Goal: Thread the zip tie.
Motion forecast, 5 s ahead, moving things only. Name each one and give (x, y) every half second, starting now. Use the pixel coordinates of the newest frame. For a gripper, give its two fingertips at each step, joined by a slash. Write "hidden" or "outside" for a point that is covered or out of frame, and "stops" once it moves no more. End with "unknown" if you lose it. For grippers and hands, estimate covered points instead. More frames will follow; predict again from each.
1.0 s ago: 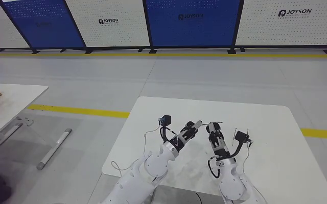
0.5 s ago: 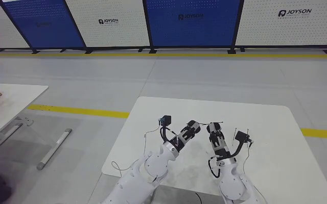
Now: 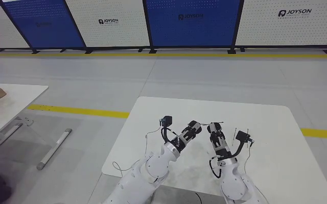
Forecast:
robot's right gripper: (210, 122)/(210, 123) (208, 122)/(209, 123) (210, 125)/(222, 129) (211, 125)/(223, 129) (206, 133)/(231, 127) (206, 133)/(231, 127) (204, 132)/(228, 127) (201, 129)/(218, 127) (201, 128)/(211, 126) (202, 127)/(209, 125) (206, 126)/(206, 126)

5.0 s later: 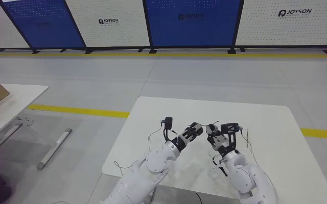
black zip tie: (204, 125) (206, 124) (206, 126) (205, 126) (204, 124) (202, 122) (200, 121) (198, 118) (193, 118) (187, 117) (179, 116)
robot's left gripper: (201, 124)/(201, 124) (201, 123)/(201, 123) (202, 124)/(202, 124) (202, 124)/(202, 123) (203, 123)/(203, 123) (202, 120)/(202, 120) (202, 119)/(202, 119) (197, 115)/(197, 115) (192, 115)/(192, 115) (186, 114)/(186, 114) (178, 116)/(178, 116)
robot's right gripper: (206, 126)/(206, 126) (201, 128)/(208, 127) (203, 127)/(207, 126) (204, 127)/(205, 127) (203, 128)/(203, 128) (203, 129)/(203, 129) (203, 129)/(204, 129) (206, 128)/(222, 127) (223, 128)/(240, 131) (235, 125)/(248, 132) (276, 126)/(273, 139)

